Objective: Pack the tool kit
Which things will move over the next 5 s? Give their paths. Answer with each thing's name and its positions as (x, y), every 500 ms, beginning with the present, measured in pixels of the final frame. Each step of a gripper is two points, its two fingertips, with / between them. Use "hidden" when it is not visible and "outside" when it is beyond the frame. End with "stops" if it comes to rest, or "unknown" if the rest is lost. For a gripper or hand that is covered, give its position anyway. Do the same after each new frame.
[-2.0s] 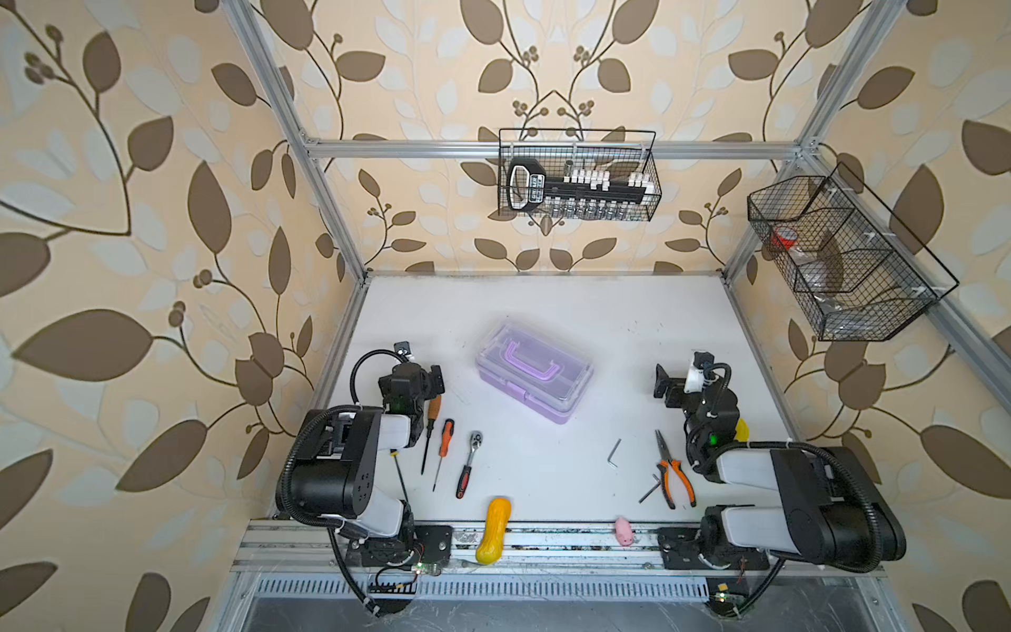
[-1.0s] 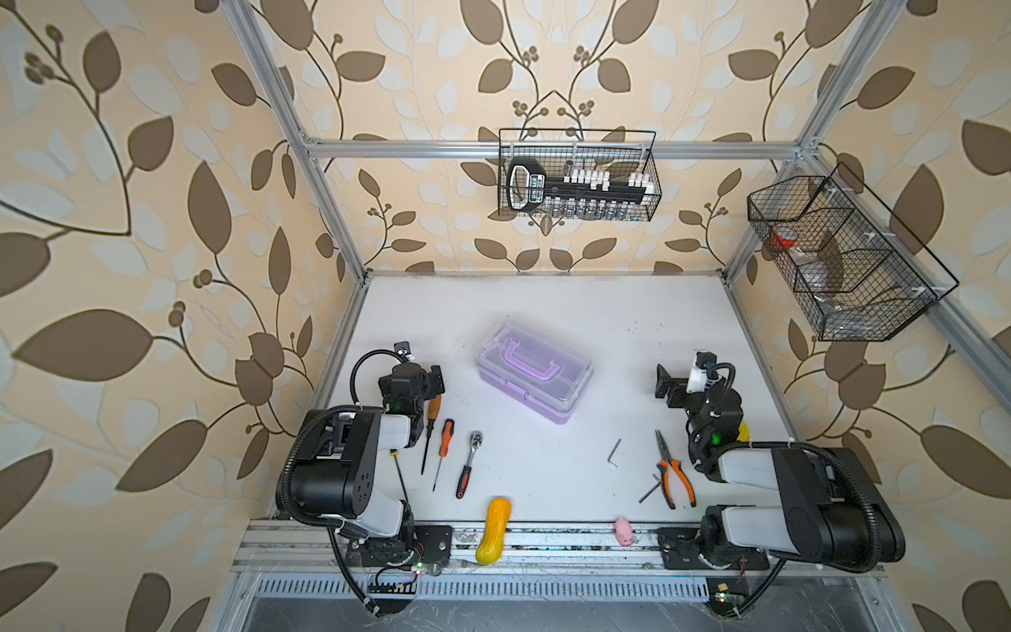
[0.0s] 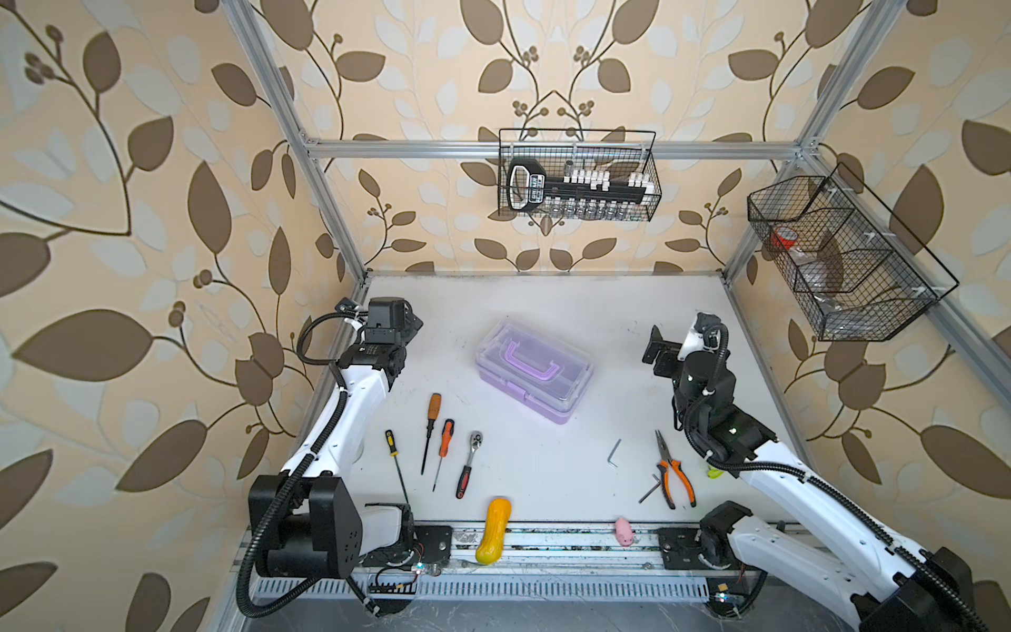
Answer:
purple toolbox with clear lid: (536, 371) (536, 371) (536, 371) (536, 371) (543, 360) (564, 349) stops
left gripper: (422, 322)/(395, 318) (447, 338)/(438, 327) (477, 355)/(471, 346) (483, 370)/(477, 360) (504, 348)/(499, 338) (537, 335)/(532, 324) (515, 322)/(494, 309) (506, 343)/(509, 320) (517, 353)/(525, 329) (523, 355)/(530, 332) (525, 355)/(531, 333)
right gripper: (654, 325)/(686, 335) (608, 355)/(630, 351) (608, 330)/(626, 327) (578, 341)/(594, 330) (589, 354)/(603, 343) (611, 344)/(627, 337) (593, 335)/(605, 327) (571, 325)/(580, 314) (562, 329)/(569, 318) stops

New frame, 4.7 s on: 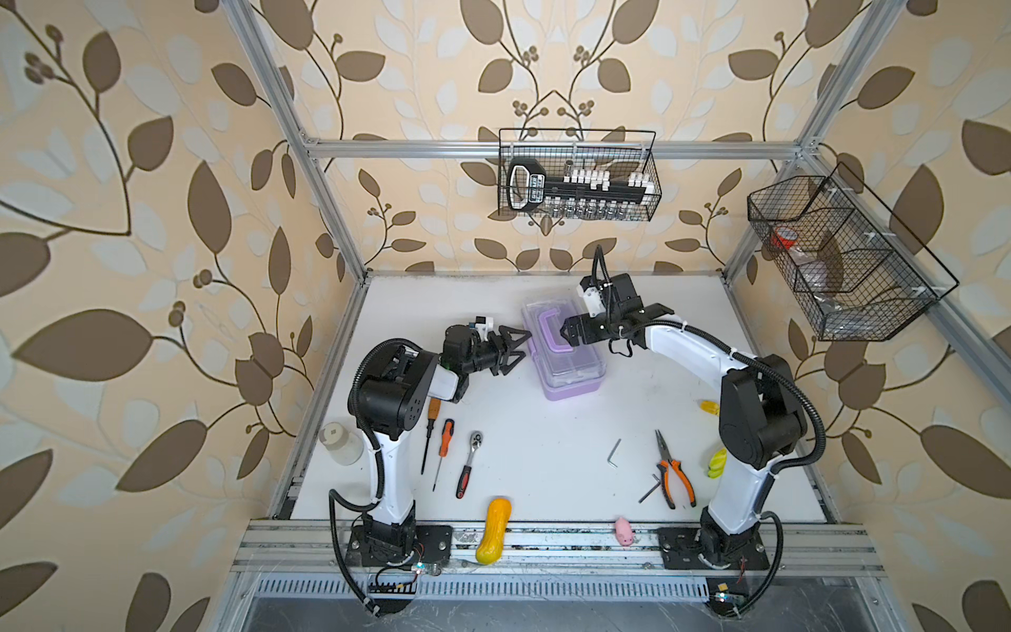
left gripper: (525, 355)/(531, 333) (526, 355)/(532, 333) (526, 355)/(532, 334) (532, 357)/(538, 337) (537, 353)/(543, 335) (539, 346)/(545, 330) (536, 346)/(544, 331) (524, 350)/(537, 335) (518, 340)/(521, 331) (521, 335)/(524, 326) (527, 327)/(530, 320)
right gripper: (559, 330)/(567, 319) (556, 332)/(564, 321) (559, 332)/(567, 320) (566, 326)/(578, 313) (569, 322)/(584, 307) (571, 320)/(585, 307) (571, 319)/(585, 307) (566, 322)/(580, 307) (560, 325)/(572, 311) (552, 324)/(563, 311) (541, 328)/(551, 314)

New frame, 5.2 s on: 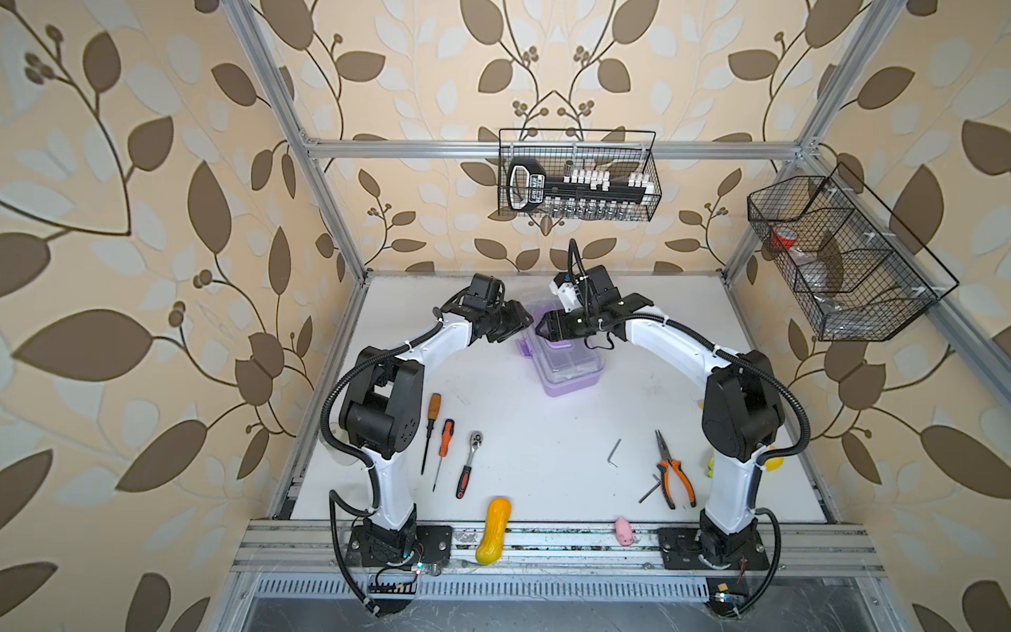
purple toolbox with clear lid: (561, 346) (555, 349) (552, 350) (553, 351) (550, 349) (547, 349) (548, 349) (549, 348) (549, 348) (545, 349) (539, 351)
right gripper: (536, 330)/(545, 316) (527, 330)/(539, 315) (522, 330)/(537, 314) (521, 333)/(535, 317) (519, 331)/(533, 315) (516, 326)/(532, 311) (516, 327)/(534, 311) (518, 326)/(530, 310) (518, 321)/(533, 306) (521, 320)/(531, 306) (528, 322)/(523, 310)

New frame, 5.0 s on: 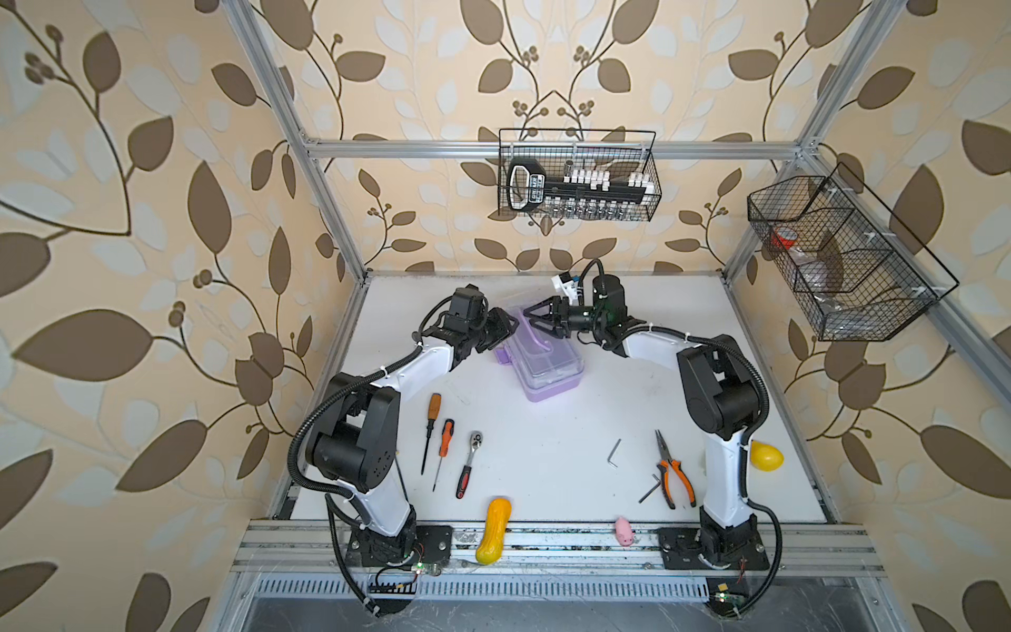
left gripper: (515, 330)/(518, 322) (519, 328)/(523, 320) (523, 325)/(526, 318) (523, 323)/(526, 315) (523, 318)/(526, 309) (510, 312)/(517, 295) (499, 343)/(499, 333) (504, 354)/(506, 344) stops
right gripper: (528, 322)/(523, 310) (528, 324)/(533, 311) (535, 325)/(547, 313) (530, 336)/(540, 325) (534, 340)/(540, 329) (543, 334)/(549, 321) (553, 321)/(566, 310) (558, 318)/(572, 308) (548, 324)/(562, 316) (539, 331)/(553, 324) (529, 338)/(543, 332)

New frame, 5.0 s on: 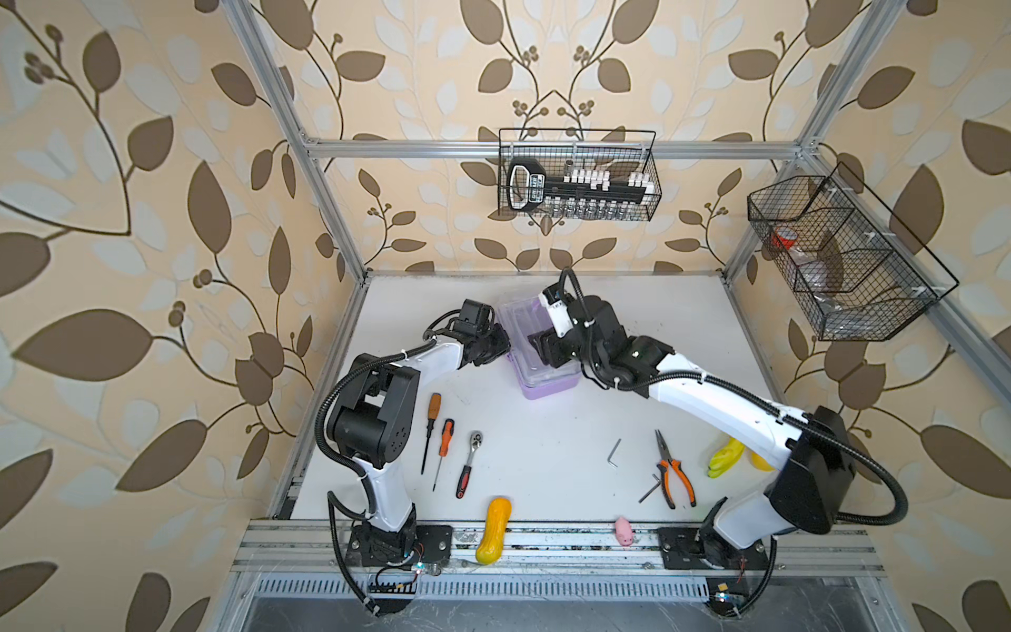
purple toolbox with clear lid: (539, 344) (539, 344) (539, 343) (539, 340) (541, 334) (548, 333) (556, 333) (561, 334) (567, 337) (574, 339) (580, 343)
right gripper: (529, 338)/(543, 332) (511, 355)/(542, 344) (493, 371)/(540, 355) (512, 334)/(556, 339) (555, 327)/(575, 323) (582, 325)/(598, 319) (601, 327)/(619, 320) (608, 330)/(629, 323) (620, 333)/(641, 327) (632, 335)/(653, 329) (639, 334)/(659, 330)

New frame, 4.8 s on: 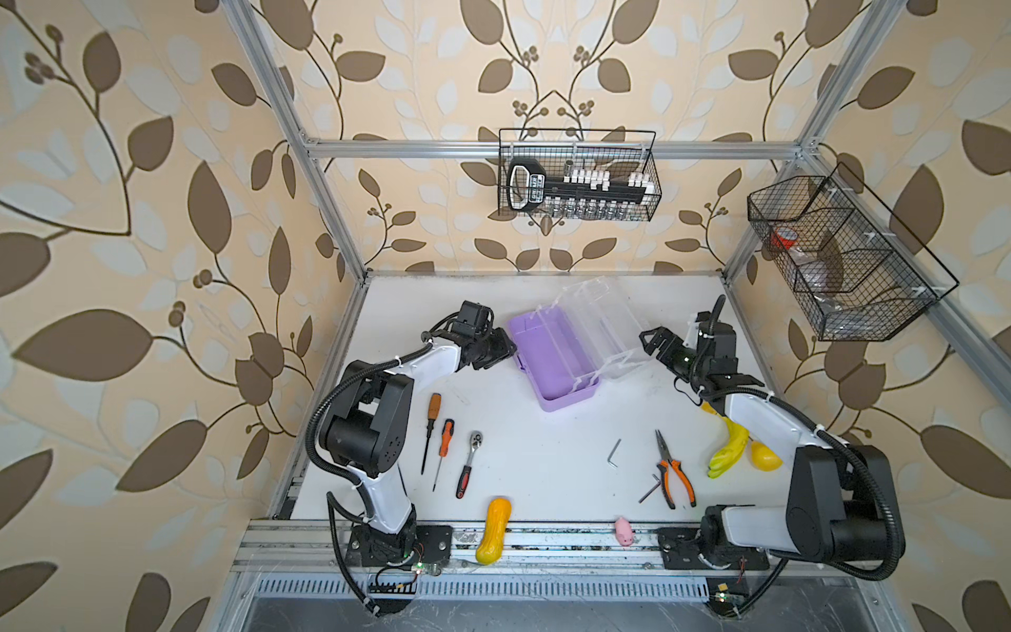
orange-handled screwdriver with black shaft: (430, 430) (430, 430) (430, 430) (430, 430) (431, 430) (436, 427) (452, 411) (461, 392) (486, 384) (504, 381) (517, 378)
small orange and black screwdriver: (442, 450) (442, 450) (442, 450) (442, 450) (442, 450) (447, 448) (468, 438) (467, 435) (460, 433) (454, 434) (448, 435)
left gripper: (513, 354)/(517, 346) (502, 348)/(505, 338) (476, 370)/(468, 367) (448, 410)/(419, 419) (445, 411)/(423, 418) (443, 408)/(430, 411) (452, 393)/(440, 396) (462, 376)/(451, 380) (487, 365)/(476, 370) (505, 361)/(494, 366) (517, 357)/(506, 362)
right gripper: (640, 335)/(660, 329) (637, 333)/(657, 332) (612, 360)/(633, 358) (575, 406)/(597, 398) (571, 408)/(593, 399) (573, 406)/(596, 397) (588, 406)/(611, 398) (569, 398)/(590, 391) (527, 389)/(547, 379) (513, 382)/(530, 371) (509, 375)/(523, 363)

